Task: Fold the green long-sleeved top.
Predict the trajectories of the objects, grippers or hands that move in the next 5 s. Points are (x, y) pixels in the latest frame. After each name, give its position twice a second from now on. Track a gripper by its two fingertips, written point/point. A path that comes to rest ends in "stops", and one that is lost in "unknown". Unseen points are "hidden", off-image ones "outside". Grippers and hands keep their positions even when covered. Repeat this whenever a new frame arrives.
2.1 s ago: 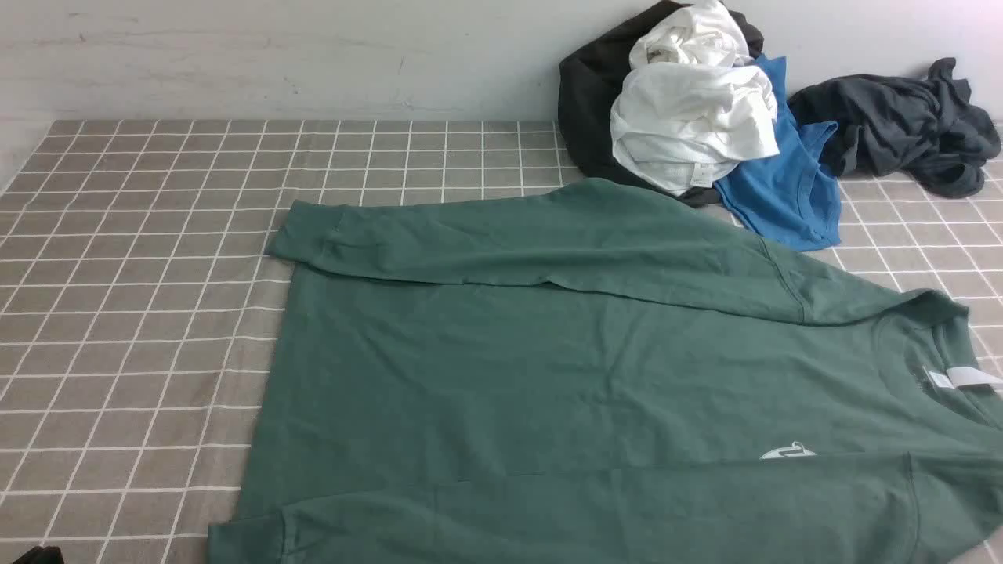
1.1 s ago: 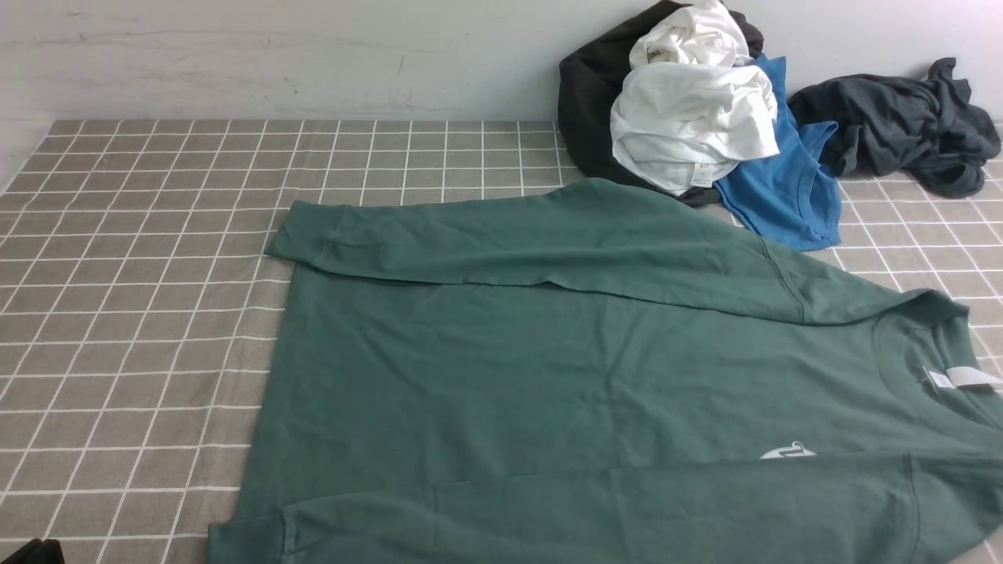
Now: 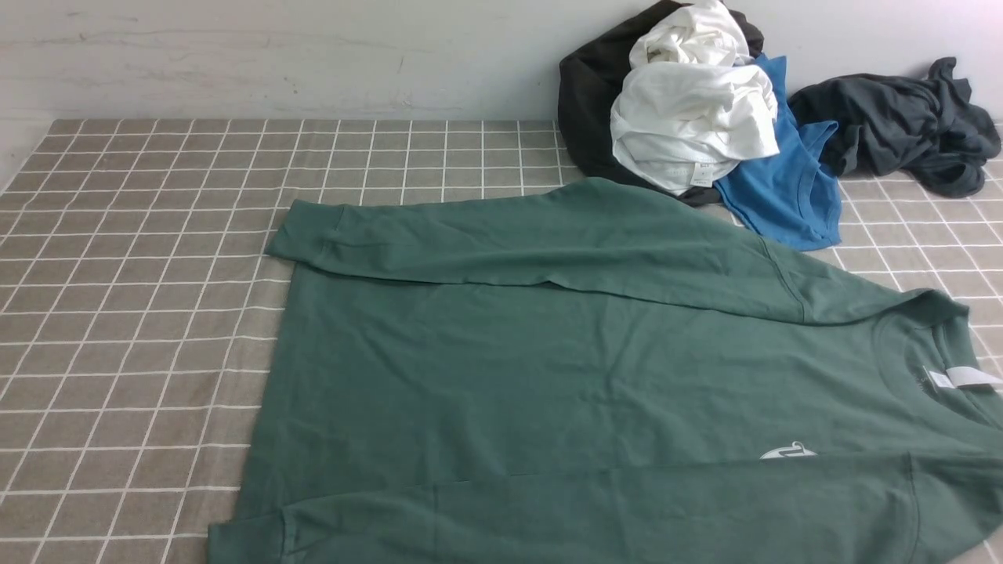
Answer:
robot's left gripper: outside (103, 354)/(103, 354) (229, 542)/(251, 542) (208, 521)/(260, 522) (229, 536)/(234, 536) (273, 384)/(273, 384) (284, 310)/(288, 311) (246, 199)/(293, 200) (277, 245)/(289, 244) (244, 223)/(246, 223) (237, 386)/(240, 386)
robot's right gripper: outside outside (790, 455)/(790, 455) (779, 456)/(779, 456) (775, 457)/(775, 457) (774, 455)/(774, 455) (780, 451)/(780, 451) (772, 452)/(772, 452) (766, 444)/(766, 444) (775, 455)/(775, 455) (784, 435)/(784, 435)

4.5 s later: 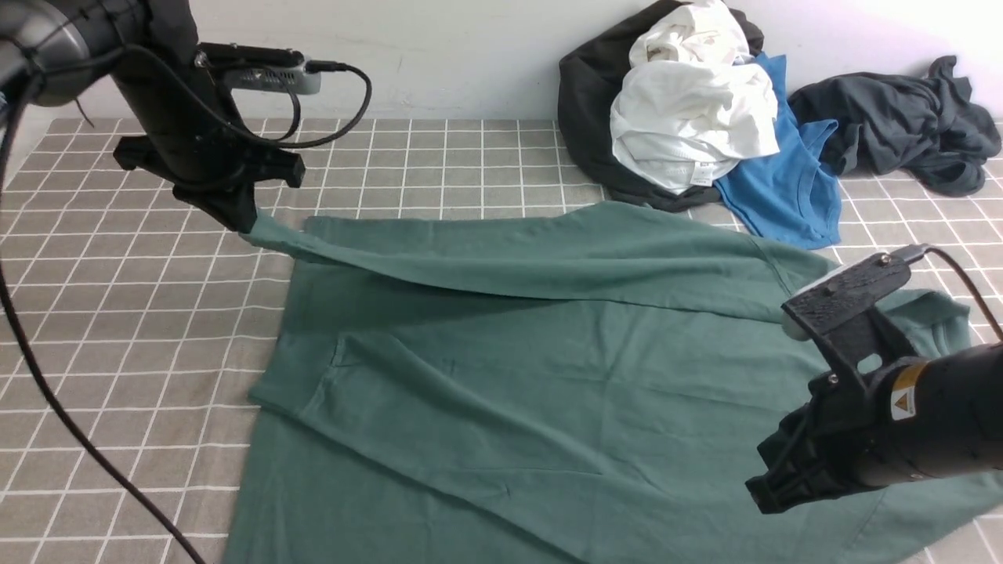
robot's left gripper: (244, 223)/(246, 223) (237, 386)/(240, 386) (275, 368)/(278, 369) (274, 362)/(278, 363) (274, 363)/(278, 363) (277, 357)/(281, 358) (274, 363)/(277, 364) (276, 360)/(279, 361) (276, 359)/(280, 360) (275, 360)/(280, 361) (252, 357)/(294, 369)
robot's right gripper: (775, 455)/(775, 455) (784, 435)/(784, 435) (796, 292)/(825, 284) (751, 328)/(773, 320) (797, 319)/(797, 319) (766, 323)/(785, 319) (831, 262)/(831, 262) (762, 323)/(797, 316) (793, 318)/(794, 318) (860, 306)/(861, 306) (825, 293)/(849, 286)

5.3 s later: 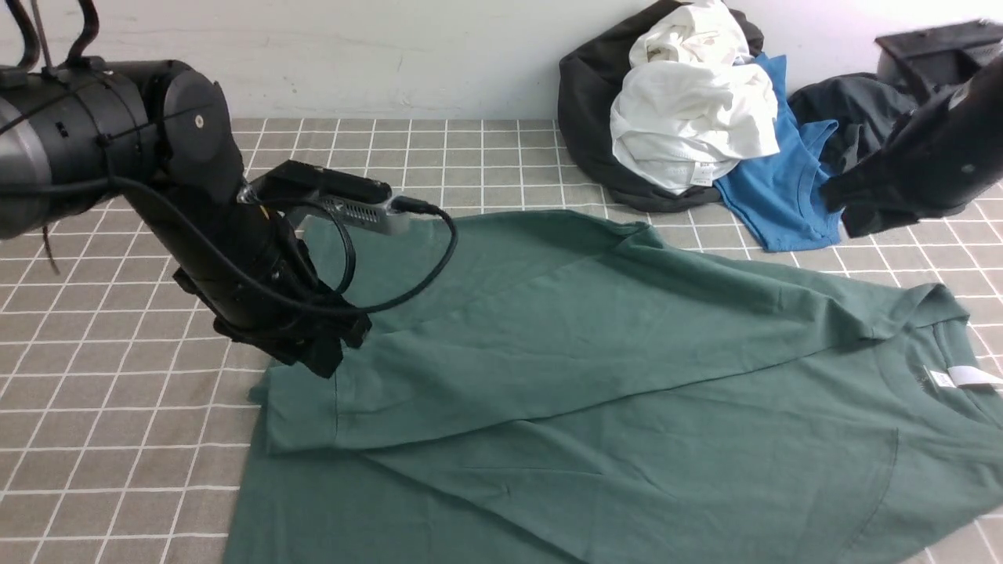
green long-sleeved top: (583, 407) (583, 407) (576, 413) (570, 418) (553, 423) (536, 426) (527, 410) (542, 342) (558, 336) stops
robot's left gripper: (301, 353)/(332, 364) outside outside outside outside (82, 558)/(86, 562) (79, 493)/(84, 495) (188, 226)/(192, 227) (238, 232)/(268, 243) (207, 117)/(235, 126) (122, 94)/(122, 94)
robot's right gripper: (849, 227)/(862, 224) (775, 293)/(775, 293) (691, 369)/(691, 369) (706, 368)/(706, 368) (855, 544)/(869, 502) outside (899, 503)/(900, 502) (841, 284)/(842, 284) (796, 265)/(829, 254) (648, 296)/(650, 295) (617, 227)/(617, 226)

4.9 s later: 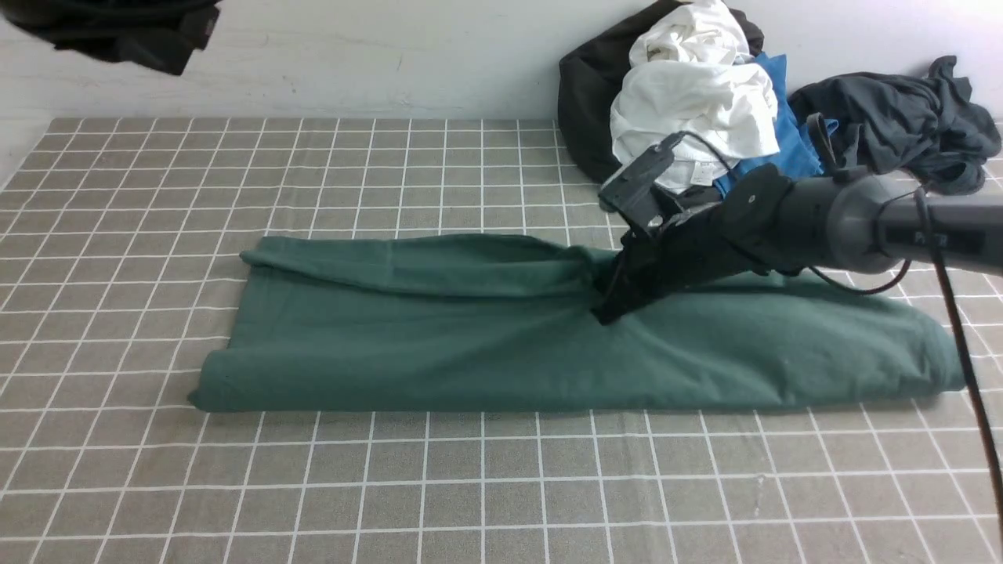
green long-sleeved top: (558, 332) (561, 329) (563, 327) (564, 324) (560, 324) (629, 305) (633, 303) (559, 321) (530, 329) stops
robot's left gripper: (162, 56)/(163, 57) (21, 308)/(21, 308) (56, 333)/(56, 333) (77, 354)/(77, 354) (85, 332)/(85, 332) (64, 320)/(64, 320) (67, 311)/(67, 311) (76, 314)/(76, 314) (86, 294)/(86, 294) outside outside
robot's right gripper: (604, 275)/(604, 275) (544, 261)/(544, 261) (624, 150)/(629, 148) (846, 256)/(901, 253) (886, 365)/(931, 371) outside (575, 195)/(578, 195) (377, 263)/(412, 260) (396, 327)/(402, 326) (372, 196)/(372, 196) (788, 131)/(788, 131)

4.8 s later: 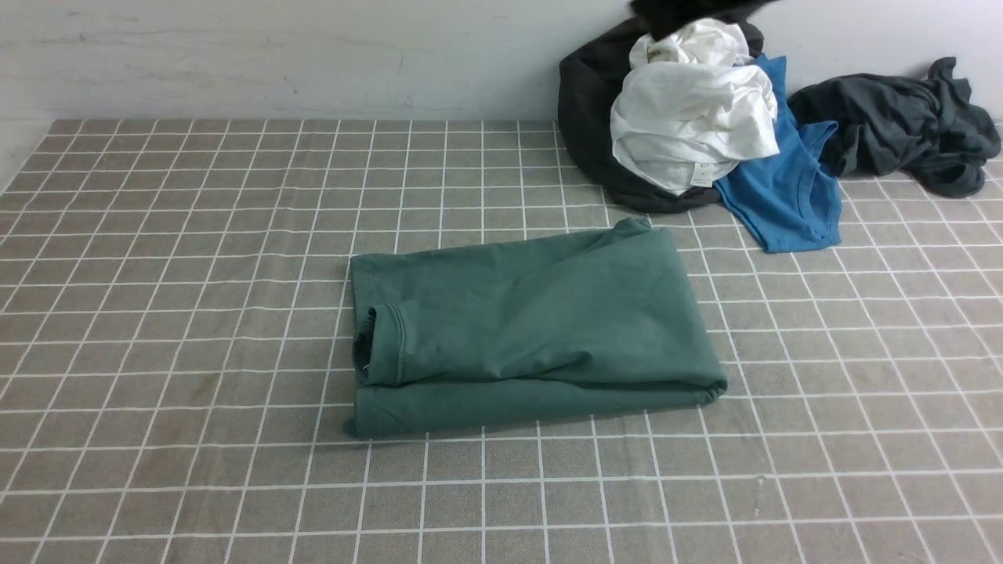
robot's right gripper: (684, 3)/(685, 3) (816, 405)/(816, 405) outside outside outside outside stops

